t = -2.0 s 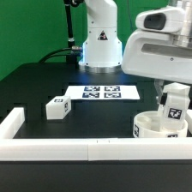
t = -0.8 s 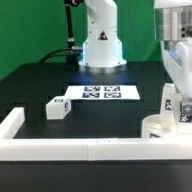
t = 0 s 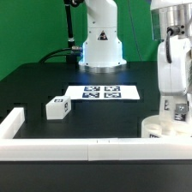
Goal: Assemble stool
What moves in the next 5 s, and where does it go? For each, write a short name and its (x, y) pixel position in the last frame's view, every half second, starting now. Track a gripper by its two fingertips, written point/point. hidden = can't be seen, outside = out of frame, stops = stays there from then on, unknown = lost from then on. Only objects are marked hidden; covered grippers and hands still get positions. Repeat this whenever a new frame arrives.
round white stool seat: (169, 132) (169, 132) (168, 132) (168, 132) (168, 132) (168, 132) (168, 132) (165, 132) (163, 132) (165, 132) (169, 132)
white stool leg: (182, 114) (182, 114) (181, 114) (181, 114) (181, 114) (181, 114) (181, 114) (179, 115) (177, 116) (180, 115) (182, 115)
white stool leg: (170, 106) (170, 106) (169, 106) (169, 106) (169, 106) (169, 106) (169, 106) (169, 107) (169, 107) (170, 107) (174, 107)
gripper: (186, 105)/(183, 111) (190, 86)/outside (186, 80)/outside (179, 82)/outside (176, 83)/outside (177, 90)/outside (173, 98)/outside (171, 111)/(189, 106) (173, 110)/(186, 108) (168, 110)/(188, 110) (172, 108)/outside

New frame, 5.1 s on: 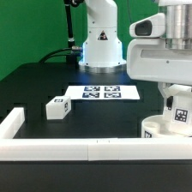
white stool leg: (182, 115) (184, 116) (189, 117) (189, 117) (189, 116) stops
white stool leg: (176, 107) (175, 106) (172, 106) (171, 106) (171, 104) (169, 106) stops
gripper: (173, 107)/outside (175, 107)/(190, 112) (186, 108)/(190, 113) (190, 107)/(187, 113) outside/(188, 112) outside/(188, 112) outside/(190, 107) outside outside (187, 87)/outside (184, 83)/outside

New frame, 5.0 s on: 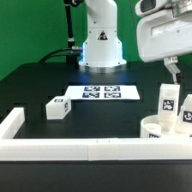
white stool leg: (188, 116) (188, 116) (188, 116) (187, 116) (186, 116) (184, 116) (182, 118) (172, 119) (163, 118) (161, 118) (161, 118)
white stool leg: (169, 106) (169, 106) (169, 106) (169, 106) (169, 106) (169, 106) (176, 106) (184, 108) (189, 112) stops
gripper: (184, 83)/outside (183, 84)/outside (190, 94)/outside (187, 98)/outside (186, 106)/outside (183, 107)/outside (181, 105)/outside (165, 106)/(186, 108) (154, 104)/(172, 108) (148, 102)/(177, 109) (127, 78)/(162, 81)

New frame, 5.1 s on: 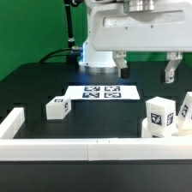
white stool leg: (59, 107) (59, 107) (59, 107) (59, 107) (59, 107) (59, 107) (59, 107) (59, 107) (59, 107) (59, 107) (64, 97)
gripper: (128, 79)/(163, 82) (127, 79)/(162, 83) (67, 87)/(103, 88) (56, 96)/(92, 94) (37, 101)/(71, 99) (40, 103)/(71, 100) (43, 105)/(73, 102) (38, 102)/(66, 105) (42, 106)/(70, 108) (45, 108)/(68, 109) (49, 108)/(63, 109)

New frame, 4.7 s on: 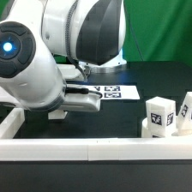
white stool leg: (59, 107) (68, 90) (77, 73) (90, 63) (117, 63) (152, 65) (168, 75) (162, 79) (155, 83) (154, 88) (158, 92)
gripper: (49, 108)/(63, 109) (49, 108)/(63, 109) (62, 80)/(77, 82) (76, 62)/(92, 64) (119, 52)/(136, 53) (140, 52)/(158, 52) (160, 63)/(178, 60) (155, 65)/(173, 63) (144, 70)/(162, 69) (143, 74)/(160, 73) (150, 79)/(167, 78)

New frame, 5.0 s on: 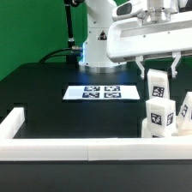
round white stool seat: (169, 131) (168, 131) (166, 131) stops
white stool leg: (161, 118) (158, 117) (157, 117) stops
white stool leg: (190, 113) (188, 112) (187, 112) stops
white stool leg: (158, 92) (159, 95) (157, 98) (155, 101) (151, 104) stops
gripper: (150, 79)/(167, 78) (151, 81)/(168, 80) (149, 87)/(166, 86) (147, 87)/(165, 86) (139, 88)/(172, 87) (138, 88)/(173, 87) (138, 88)/(173, 87) (138, 88)/(173, 87) (135, 73)/(170, 71) (129, 73)/(164, 72) (135, 72)/(170, 71)

